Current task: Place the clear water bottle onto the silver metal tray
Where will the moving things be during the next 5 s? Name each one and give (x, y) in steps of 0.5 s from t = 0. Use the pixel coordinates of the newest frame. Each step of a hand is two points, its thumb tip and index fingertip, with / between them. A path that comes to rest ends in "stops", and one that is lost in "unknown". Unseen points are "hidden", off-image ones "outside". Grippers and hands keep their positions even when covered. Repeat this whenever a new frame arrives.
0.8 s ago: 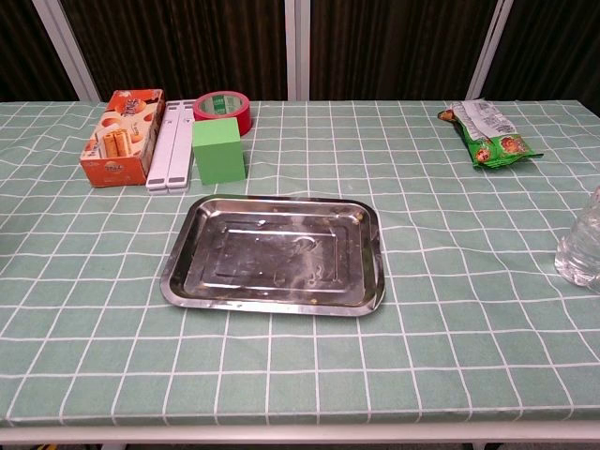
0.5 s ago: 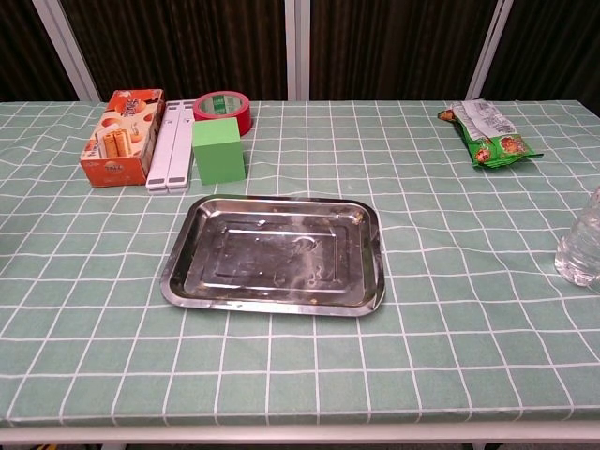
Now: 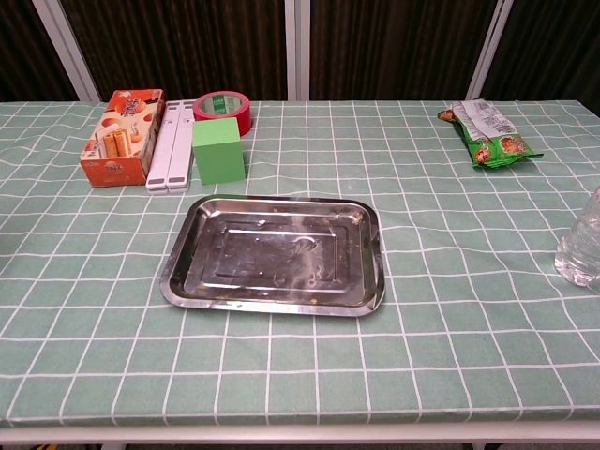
clear water bottle: (591, 234) (591, 234) (591, 234) (592, 226) (588, 163) (552, 120) (506, 79) (507, 90) (455, 101) (459, 97) (445, 103)
right robot hand: outside outside (598, 220)/(590, 169) (598, 199)/(597, 161) (583, 137)/(579, 117) (521, 113)/(528, 92) (475, 55)/(487, 40) (472, 77)/(484, 58) (414, 103)/(428, 77) (418, 97)/(434, 72) (403, 102)/(419, 78)

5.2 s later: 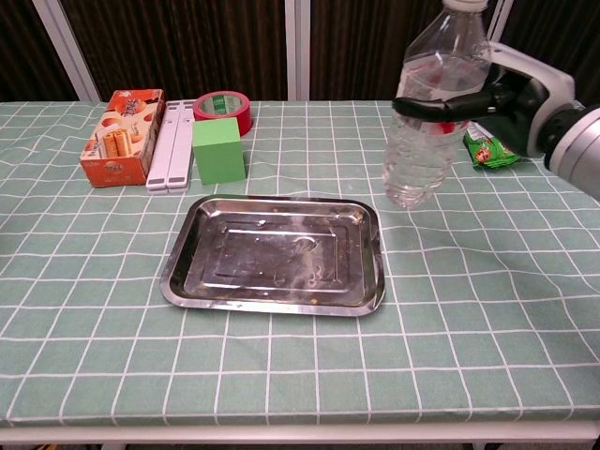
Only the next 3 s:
clear water bottle: (435, 107) (389, 120) (338, 161) (322, 181) (317, 188) stops
right robot hand: (393, 104)/(409, 82) (349, 123)/(363, 98) (298, 169)/(308, 140) (284, 192)/(288, 153) (286, 209)/(274, 136) (396, 213)/(360, 107) outside

